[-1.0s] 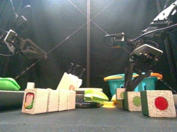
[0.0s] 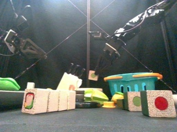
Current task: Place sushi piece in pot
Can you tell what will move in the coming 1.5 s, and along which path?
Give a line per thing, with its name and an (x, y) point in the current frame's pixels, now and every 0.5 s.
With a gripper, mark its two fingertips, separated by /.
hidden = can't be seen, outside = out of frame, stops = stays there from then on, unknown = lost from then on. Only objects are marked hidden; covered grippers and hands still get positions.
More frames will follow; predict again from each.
sushi piece with green center: (93, 76) (89, 83) (88, 85) hidden
right gripper: (96, 75)/(95, 75) (91, 82)/(90, 82) (90, 84)/(90, 84) (90, 85)/(89, 83)

